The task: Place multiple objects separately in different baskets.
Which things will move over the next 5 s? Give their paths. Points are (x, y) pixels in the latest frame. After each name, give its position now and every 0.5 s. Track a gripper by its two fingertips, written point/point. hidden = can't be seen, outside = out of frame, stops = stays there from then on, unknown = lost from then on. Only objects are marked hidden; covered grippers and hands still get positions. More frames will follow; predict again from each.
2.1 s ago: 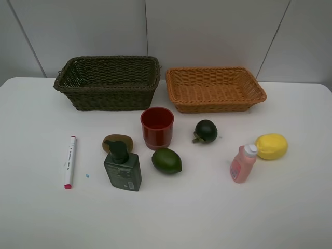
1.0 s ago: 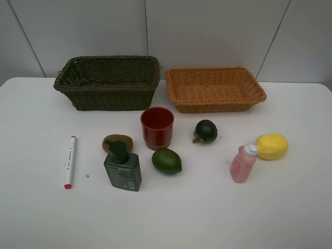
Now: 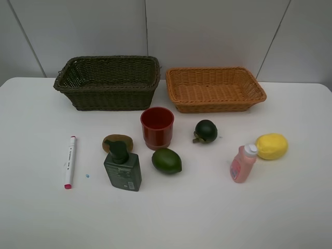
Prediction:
pink bottle with white cap: (243, 164) (243, 164) (243, 164) (243, 164) (243, 164) (243, 164) (242, 164) (240, 165) (240, 161) (234, 129) (194, 46)
black robot gripper: outside outside outside (244, 139)/(285, 136) (233, 156)/(273, 154) (224, 166)/(262, 164) (225, 166)/(257, 163) (229, 165)/(254, 161) (231, 160)/(252, 156) (225, 128)/(247, 124) (185, 45)/(207, 41)

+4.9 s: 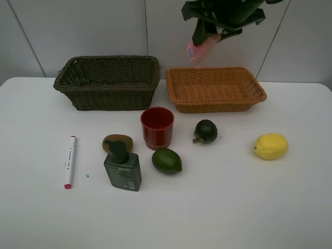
pink bottle with white cap: (204, 46) (138, 50) (124, 71) (125, 82) (129, 83) (132, 84) (134, 86) stops
black robot gripper: (195, 45)/(218, 40) (130, 48)/(148, 45) (117, 72)/(132, 71) (117, 85)/(133, 84) (119, 85)/(137, 83) (119, 83)/(142, 79) (118, 82)/(147, 75) (118, 61)/(150, 52) (129, 47)/(163, 34) (160, 43)/(196, 27) (198, 72)/(233, 53)

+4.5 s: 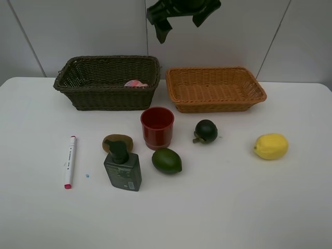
yellow lemon: (271, 146) (271, 146) (271, 146) (271, 146) (271, 146) (271, 146) (271, 146) (271, 146) (271, 143) (273, 135) (275, 128)
black robot gripper: (161, 43)/(197, 26) (200, 73)/(234, 54) (238, 104)/(272, 81) (271, 144)/(288, 122) (274, 158)/(284, 135) (271, 161)/(281, 138) (269, 163)/(277, 140) (267, 164)/(276, 141) (266, 162)/(276, 138) (268, 153)/(277, 130) (270, 144)/(279, 121)

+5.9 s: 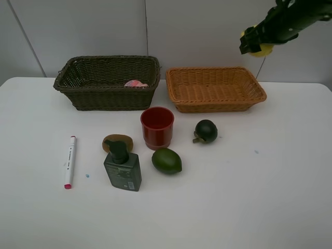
yellow lemon: (257, 43) (241, 70) (237, 84) (237, 86) (236, 86) (235, 86) (234, 87) hidden hidden hidden hidden
black robot gripper: (247, 52)/(266, 42) (230, 75)/(252, 68) (225, 88)/(249, 82) (225, 90)/(250, 84) (225, 87)/(251, 82) (225, 83)/(252, 79) (223, 83)/(252, 79) (210, 97)/(242, 90) (198, 110)/(231, 102) (190, 126)/(224, 115) (189, 143)/(221, 132)

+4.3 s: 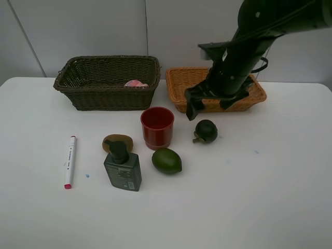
dark round mangosteen: (206, 131) (206, 131) (206, 131) (206, 132) (206, 131) (212, 115) (226, 70) (222, 53) (211, 78) (210, 84) (208, 86)
black robot gripper: (190, 119)/(225, 109) (189, 137)/(222, 126) (191, 143)/(219, 134) (195, 142)/(216, 134) (195, 140)/(216, 133) (198, 125)/(222, 118) (211, 77)/(238, 73) (209, 58)/(234, 57) (199, 83)/(221, 82) (198, 89)/(221, 87) (198, 88)/(224, 85)

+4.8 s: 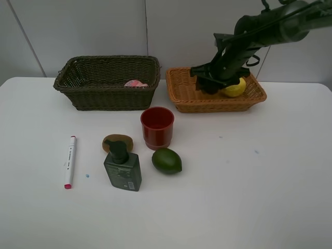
dark round mangosteen: (210, 85) (205, 88) (201, 90) (198, 91) hidden hidden hidden hidden hidden hidden hidden
black robot gripper: (198, 90)/(222, 87) (199, 85)/(227, 83) (201, 81)/(233, 79) (196, 93)/(230, 86) (183, 128)/(216, 108) (173, 154)/(202, 132) (163, 172)/(188, 150) (157, 180)/(179, 156) (155, 181)/(177, 157) (155, 181)/(176, 158) (157, 181)/(174, 159)

